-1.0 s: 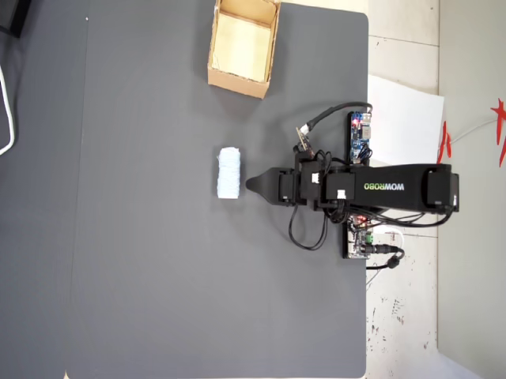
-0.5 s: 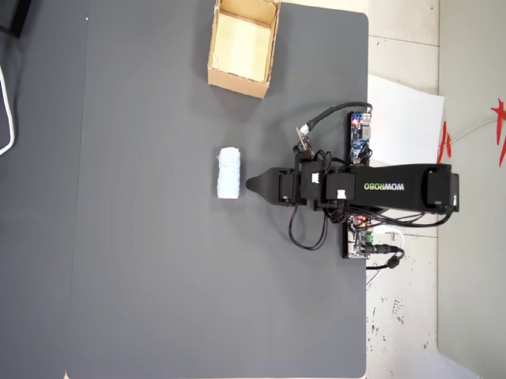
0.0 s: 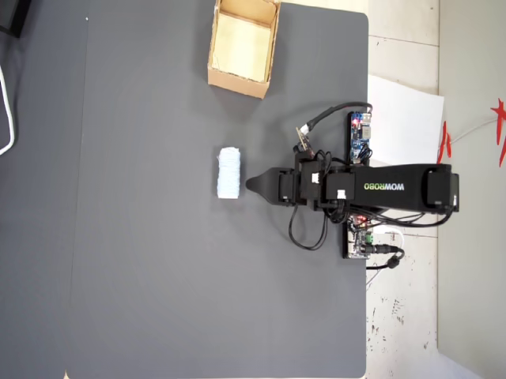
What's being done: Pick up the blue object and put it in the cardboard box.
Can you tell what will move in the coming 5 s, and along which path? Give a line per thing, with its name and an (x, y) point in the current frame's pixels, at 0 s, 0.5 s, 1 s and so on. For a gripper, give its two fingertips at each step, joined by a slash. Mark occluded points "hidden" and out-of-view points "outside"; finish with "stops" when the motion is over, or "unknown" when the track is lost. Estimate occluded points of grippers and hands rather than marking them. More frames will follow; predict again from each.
light blue yarn spool: (229, 173) (229, 173) (229, 173) (229, 173) (229, 173) (229, 173) (229, 173) (228, 172) (228, 165) (231, 152) (234, 139)
gripper: (251, 184)/(244, 181) (251, 184)/(244, 181) (251, 184)/(244, 181) (251, 184)/(244, 181) (251, 185)/(244, 182) (249, 185)/(241, 182) (243, 184)/(231, 181) (221, 181)/(204, 178) (219, 177)/(205, 174) (205, 166)/(196, 162) (218, 145)/(213, 139)

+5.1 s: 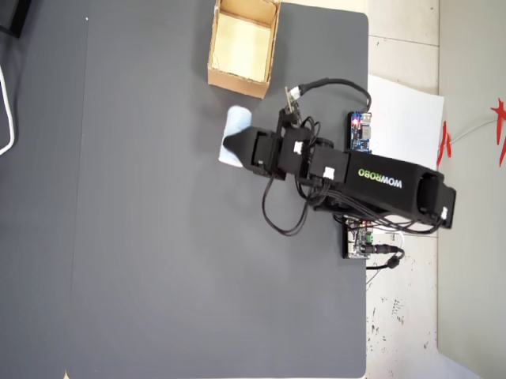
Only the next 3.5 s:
light blue yarn spool: (235, 137) (248, 48) (245, 38) (242, 61) stops
gripper: (218, 132)/(214, 126) (240, 27)/(238, 16) (245, 22)/(241, 5) (221, 96)/(219, 83) (225, 168)/(222, 162) (248, 182)/(242, 177) stops

